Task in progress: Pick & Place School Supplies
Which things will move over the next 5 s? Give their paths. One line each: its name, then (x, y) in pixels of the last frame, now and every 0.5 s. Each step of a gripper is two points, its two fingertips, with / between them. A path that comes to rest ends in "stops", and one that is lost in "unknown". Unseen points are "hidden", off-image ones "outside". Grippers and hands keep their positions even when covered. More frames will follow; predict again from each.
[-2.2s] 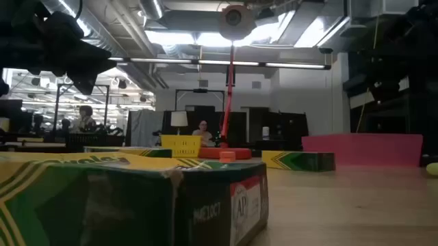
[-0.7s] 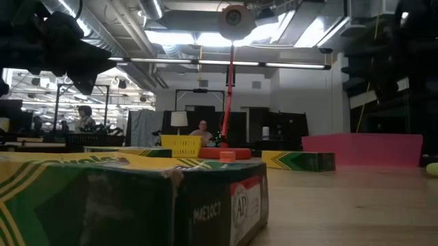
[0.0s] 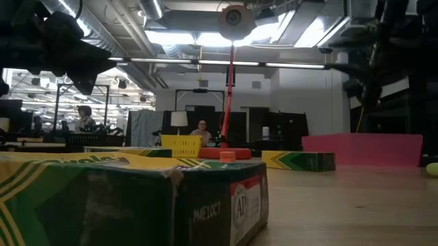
robot's left gripper: (116, 65)/(111, 58) (120, 62)/(117, 55) (114, 9)/outside outside (156, 43)/(158, 35) (159, 45)/(163, 40) (130, 53)/(132, 46) (137, 68)/(143, 61) (157, 83)/(167, 76) (142, 115)/(152, 108) (77, 123)/(82, 116)
robot's right gripper: (328, 42)/(325, 61) (319, 14)/(319, 30) outside outside outside outside (334, 16)/(339, 34) (328, 59)/(336, 73) (318, 68)/(327, 83) (306, 58)/(316, 74) (297, 48)/(308, 66)

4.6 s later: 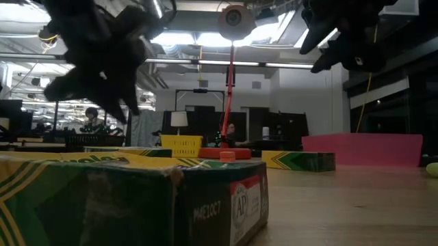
flat Crayola paint box: (128, 153) (128, 153) (128, 153) (128, 153) (128, 153) (128, 153) (128, 153) (128, 153) (128, 153) (139, 153) (142, 153)
robot's left gripper: (121, 126)/(131, 119) (72, 116)/(74, 110) (53, 116)/(45, 116) (85, 123)/(77, 127) (137, 83)/(132, 75) (144, 121)/(136, 118) (161, 141)/(154, 139) (162, 139)/(155, 137) (159, 151)/(152, 149) (169, 156)/(162, 154) (163, 153)/(158, 150)
robot's right gripper: (302, 53)/(313, 71) (296, 48)/(307, 66) (296, 47)/(307, 66) (289, 41)/(301, 61) (281, 37)/(292, 56) (277, 35)/(288, 54) (278, 32)/(289, 52) (279, 31)/(290, 51) (283, 25)/(294, 46) (283, 22)/(294, 44) (280, 18)/(291, 39)

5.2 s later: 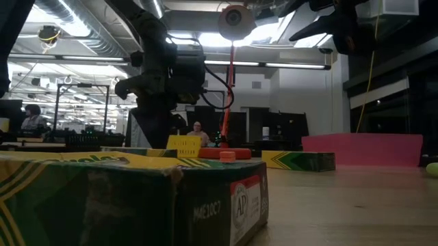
flat Crayola paint box: (139, 153) (142, 152) (155, 141) (163, 143) (167, 154) (167, 154) (166, 154) (174, 140) (180, 147) (180, 155) (180, 155)
robot's left gripper: (161, 152)/(156, 149) (164, 150)/(163, 150) (176, 153)/(173, 151) (183, 152)/(181, 151) (174, 152)/(171, 150) (183, 150)/(180, 148) (182, 148)/(179, 146) (184, 155)/(182, 153) (189, 152)/(189, 151) (180, 155)/(178, 154) (182, 153)/(181, 152)
robot's right gripper: (280, 17)/(290, 39) (277, 13)/(288, 36) (278, 10)/(288, 33) (278, 10)/(288, 33) (277, 8)/(287, 31) (276, 7)/(286, 30) (276, 7)/(286, 30) (275, 6)/(285, 29) stops

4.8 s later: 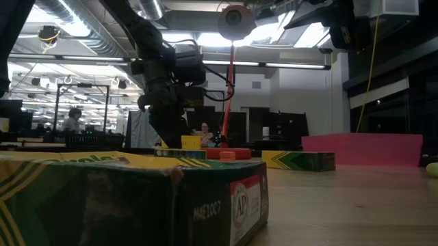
flat Crayola paint box: (180, 155) (181, 155) (181, 155) (181, 155) (181, 155) (181, 155) (182, 154) (187, 154) (191, 154) (187, 155) (177, 155)
robot's left gripper: (179, 156)/(177, 155) (174, 152)/(172, 150) (173, 144)/(172, 140) (179, 142)/(178, 136) (180, 150)/(179, 142) (183, 151)/(182, 144) (177, 158)/(176, 151) (184, 157)/(184, 152) (175, 160)/(176, 154) (175, 156)/(176, 153) (174, 153)/(174, 151)
robot's right gripper: (275, 3)/(285, 27) (275, 3)/(284, 27) (272, 0)/(282, 24) outside/(278, 22) outside/(280, 14) outside/(282, 7) stops

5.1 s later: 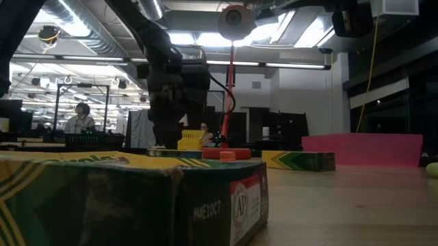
robot's left gripper: (174, 153)/(174, 151) (187, 130)/(187, 127) (184, 97)/(185, 97) (183, 120)/(185, 120) (186, 133)/(188, 133) (180, 137)/(181, 137) (178, 139)/(180, 139) (179, 128)/(181, 128) (167, 117)/(169, 117) (161, 134)/(163, 134) (157, 137)/(158, 137)
robot's right gripper: outside/(282, 7) outside/(283, 6) outside/(285, 4) outside/(285, 1) outside outside outside outside outside stops

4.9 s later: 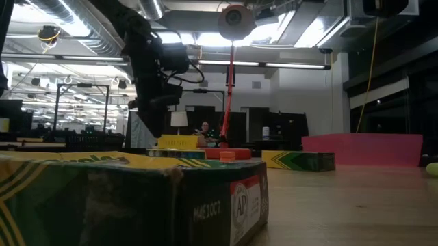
robot's left gripper: (157, 137)/(159, 137) (154, 136)/(156, 136) (143, 113)/(144, 111) (135, 124)/(139, 120) (127, 132)/(135, 125) (143, 129)/(149, 123) (162, 129)/(163, 128) (163, 139)/(163, 138) (163, 140)/(164, 139) (161, 140)/(162, 139) (160, 126)/(160, 125)
robot's right gripper: outside outside outside outside/(314, 13) (272, 53)/(286, 74) (232, 77)/(246, 100) (233, 72)/(247, 97) (215, 94)/(231, 120) (191, 110)/(209, 137) (198, 131)/(219, 153) (198, 124)/(216, 149)

